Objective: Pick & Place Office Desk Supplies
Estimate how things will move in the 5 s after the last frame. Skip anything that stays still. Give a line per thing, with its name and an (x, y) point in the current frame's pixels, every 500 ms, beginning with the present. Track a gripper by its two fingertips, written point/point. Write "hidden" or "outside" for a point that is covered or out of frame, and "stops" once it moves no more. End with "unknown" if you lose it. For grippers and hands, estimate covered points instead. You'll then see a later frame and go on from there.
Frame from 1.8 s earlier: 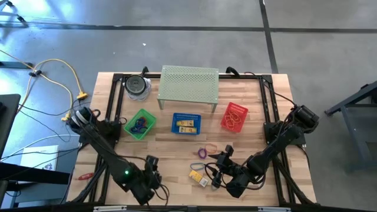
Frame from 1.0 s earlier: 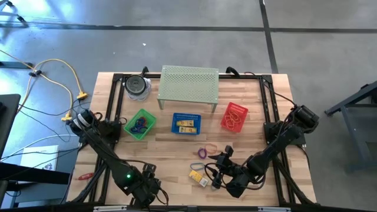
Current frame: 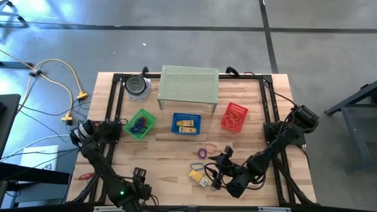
robot's left gripper: (143, 184)/(140, 193) (143, 183)/(140, 193) (141, 184)/(139, 194) (139, 189)/(139, 192) (140, 190)/(140, 190) (145, 193)/(145, 193) (148, 170)/(148, 170) (172, 157)/(172, 157) (192, 168)/(192, 168) (195, 165)/(195, 165) (200, 161)/(200, 161)

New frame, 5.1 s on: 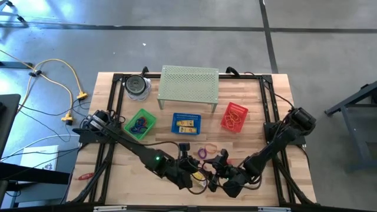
robot's left gripper: (200, 161)/(200, 161) (200, 162)/(200, 162) (199, 162)/(199, 162) (199, 162)/(199, 163) (199, 159)/(200, 166) (196, 163)/(196, 170) (175, 151)/(176, 158) (163, 150)/(163, 157) (153, 155)/(153, 162) (160, 157)/(158, 164) (168, 154)/(166, 160)
robot's right gripper: (200, 169)/(203, 161) (196, 171)/(198, 164) (197, 168)/(197, 168) (197, 169)/(197, 169) (198, 170)/(198, 170) (200, 171)/(200, 171) (211, 164)/(211, 164) (230, 153)/(230, 153) (241, 140)/(241, 140) (237, 119)/(237, 119) (232, 116)/(232, 116)

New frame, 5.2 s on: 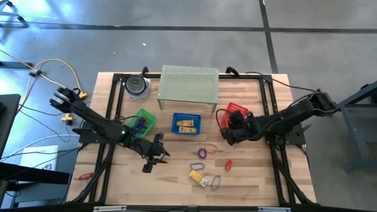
robot's right gripper: (229, 119)/(229, 119) (229, 118)/(231, 117) (227, 121)/(234, 117) (227, 148)/(231, 142) (224, 165)/(224, 156) (213, 170)/(212, 161) (212, 178)/(209, 168) (216, 184)/(211, 176) (222, 178)/(218, 170) (231, 170)/(228, 162) (231, 170)/(227, 162)

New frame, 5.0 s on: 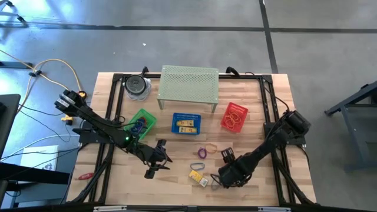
red hair tie: hidden hidden hidden hidden hidden (194, 164) (192, 163) (184, 159) (177, 154) (171, 151) hidden
robot's left gripper: (172, 163)/(170, 170) (172, 163)/(170, 170) (177, 166)/(175, 173) (189, 167)/(187, 174) (192, 165)/(190, 172) (194, 161)/(193, 168) (194, 162)/(193, 165) (193, 165)/(193, 165) (189, 159)/(189, 159) (167, 138)/(167, 139) (144, 119)/(144, 119)
robot's right gripper: (231, 170)/(227, 162) (231, 169)/(230, 166) (218, 171)/(217, 170) (202, 174)/(202, 173) (194, 167)/(194, 167) (191, 164)/(191, 163) (192, 164)/(192, 163) (192, 167)/(193, 164) (194, 174)/(195, 164) stops

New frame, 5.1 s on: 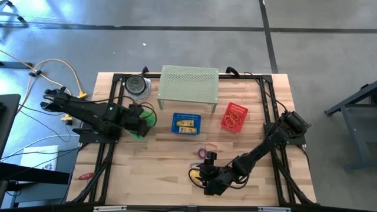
robot's left gripper: (141, 120)/(141, 121) (140, 120)/(141, 121) (139, 120)/(142, 123) (142, 130)/(145, 134) (169, 154)/(168, 159) (181, 166)/(180, 171) (181, 167)/(179, 173) (190, 169)/(185, 180) stops
robot's right gripper: (195, 176)/(196, 167) (195, 176)/(196, 167) (195, 176)/(197, 167) (198, 175)/(200, 166) (203, 176)/(204, 167) stops

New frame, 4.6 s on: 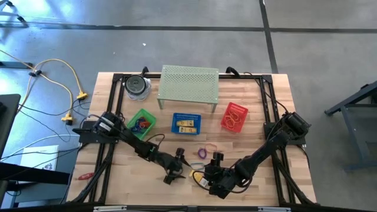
yellow tube with white cap: (199, 178) (199, 179) (199, 179) (200, 178) (199, 176) (198, 173) (199, 170) stops
robot's left gripper: (190, 167)/(186, 178) (193, 170)/(187, 180) (196, 172)/(191, 182) (197, 170)/(193, 180) (195, 172)/(193, 178) (190, 167)/(189, 173) stops
robot's right gripper: (203, 176)/(204, 167) (203, 176)/(204, 167) (203, 176)/(204, 167) (203, 176)/(204, 167) (203, 176)/(204, 166) (203, 176)/(204, 166) (203, 175)/(205, 166) (202, 169)/(205, 160) (203, 179)/(205, 170) (214, 177)/(216, 168) (218, 163)/(223, 154)

